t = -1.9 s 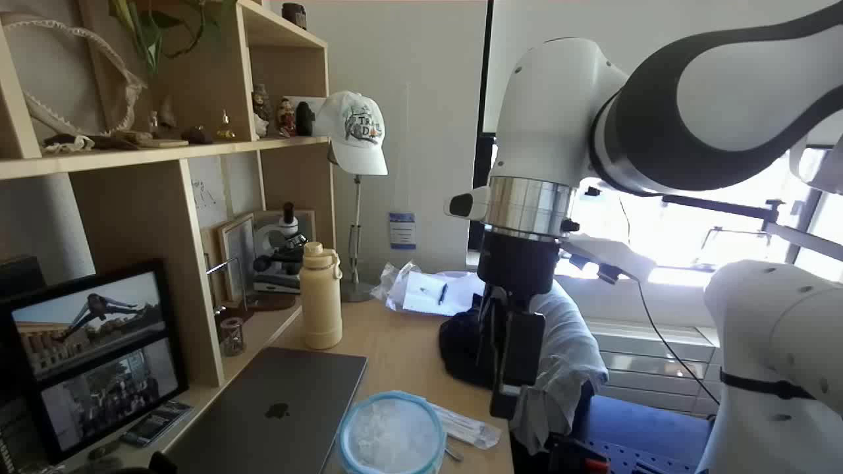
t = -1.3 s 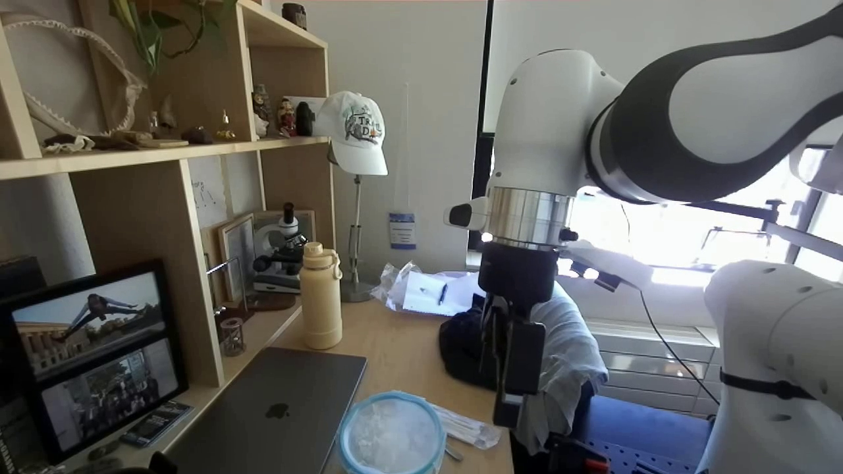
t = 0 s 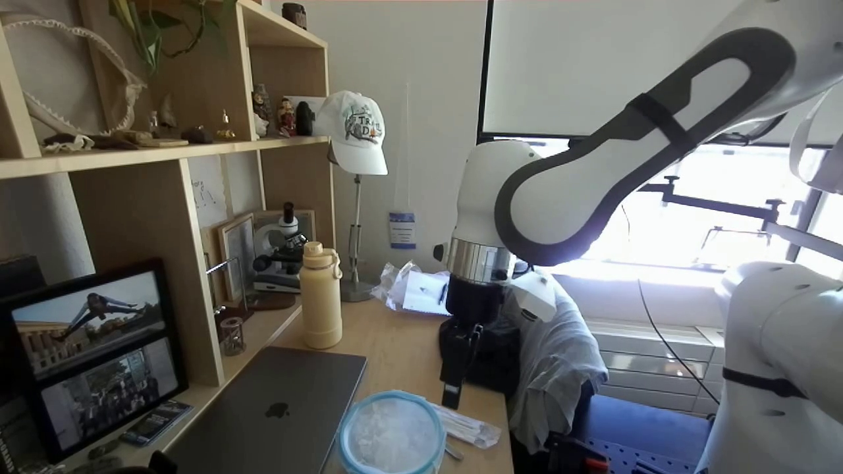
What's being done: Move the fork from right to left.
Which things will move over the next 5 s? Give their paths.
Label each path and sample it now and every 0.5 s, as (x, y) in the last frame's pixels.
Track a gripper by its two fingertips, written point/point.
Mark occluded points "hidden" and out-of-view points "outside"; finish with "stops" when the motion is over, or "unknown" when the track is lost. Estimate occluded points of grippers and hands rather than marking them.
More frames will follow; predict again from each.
gripper: (463, 373)/(450, 403) (467, 399)/(450, 430) (479, 428)/(462, 459) (478, 432)/(462, 463) (468, 433)/(453, 467) (462, 432)/(449, 470) (458, 429)/(448, 452) (450, 440)/(449, 443) (453, 438)/(444, 456) (463, 424)/(445, 459) (457, 430)/(446, 451)

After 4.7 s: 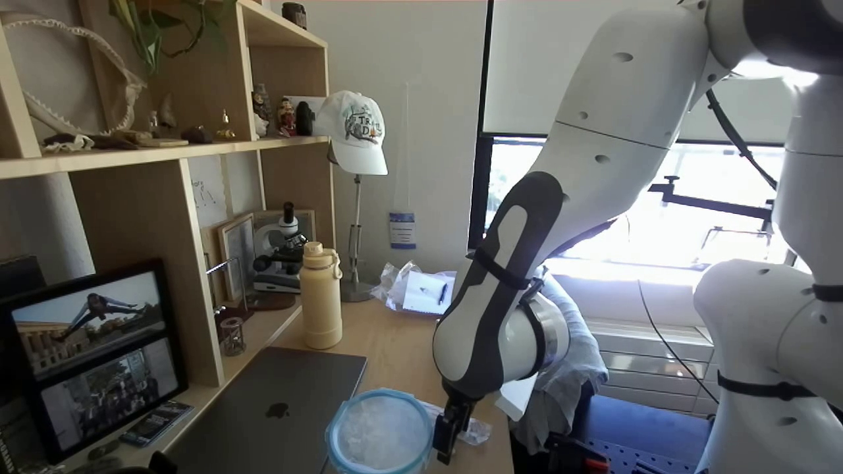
gripper: (461, 425)/(445, 456) (453, 437)/(447, 448) (450, 446)/(449, 448) (455, 437)/(445, 453) (462, 423)/(442, 458) (463, 424)/(442, 459) (464, 420)/(446, 455) (461, 428)/(450, 452) (460, 439)/(458, 442) stops

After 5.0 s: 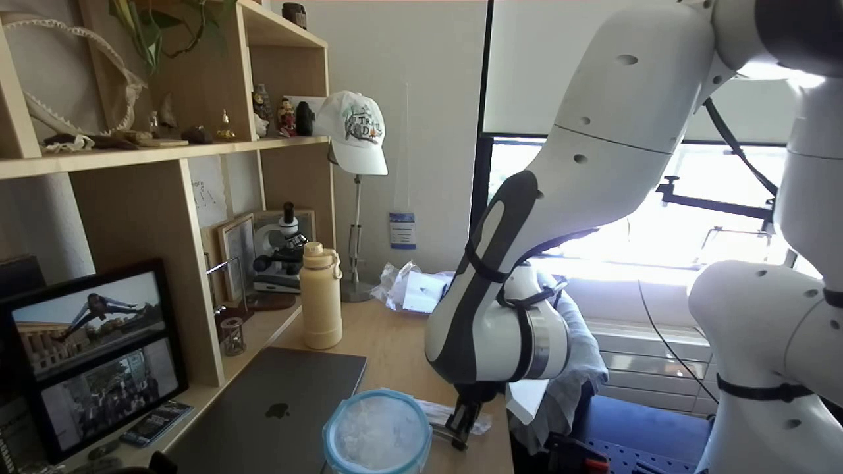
metal fork: (423, 423) (419, 415) (415, 407) (409, 392) (398, 371) (384, 363) (402, 369) (401, 387) (390, 436) hidden hidden
gripper: (461, 440)/(460, 442) (461, 440)/(460, 441) (459, 430)/(458, 431) (451, 415)/(450, 416) (442, 389)/(441, 391) (427, 379)/(426, 381) (460, 376)/(460, 378) (470, 389)/(470, 391) (457, 423)/(458, 426) (440, 465)/(441, 467) outside

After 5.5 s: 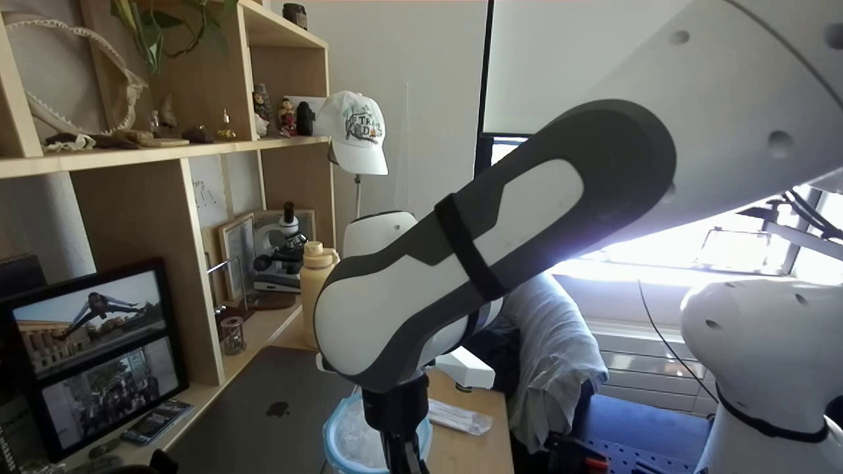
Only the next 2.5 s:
gripper: outside outside outside (373, 442)/outside (369, 385)/(380, 424) (383, 331)/(391, 369)

